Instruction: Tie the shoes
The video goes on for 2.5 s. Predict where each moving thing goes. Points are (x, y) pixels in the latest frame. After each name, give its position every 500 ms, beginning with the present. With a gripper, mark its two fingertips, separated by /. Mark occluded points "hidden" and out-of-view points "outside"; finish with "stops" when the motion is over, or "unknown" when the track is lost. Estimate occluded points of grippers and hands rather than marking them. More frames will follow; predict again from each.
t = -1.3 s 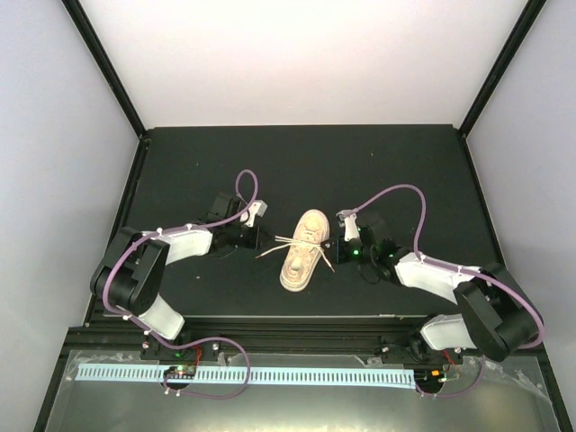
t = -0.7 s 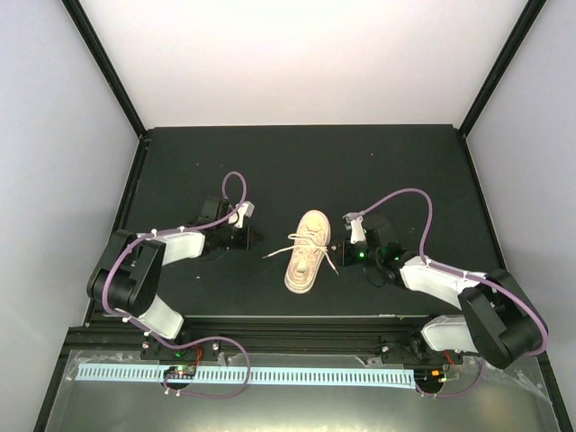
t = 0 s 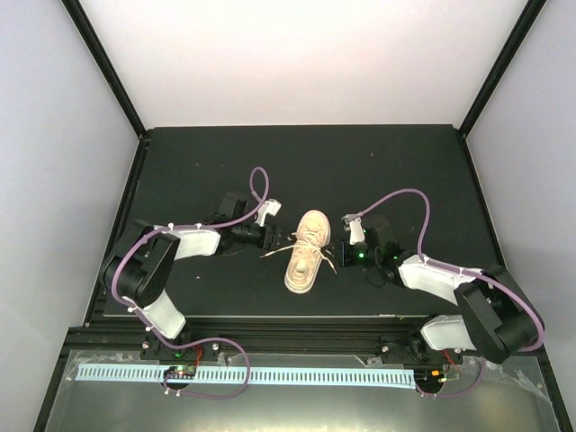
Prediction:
left gripper: (294, 235)/(292, 240) (302, 235)/(301, 238) (296, 235)/(295, 239) (289, 234)/(287, 240) (282, 229)/(280, 235) (278, 200)/(276, 203)
right gripper: (321, 250)/(321, 247) (321, 251)/(321, 248) (325, 253)/(325, 250) (329, 255)/(329, 252) (330, 253)/(330, 249) (321, 223)/(322, 219)

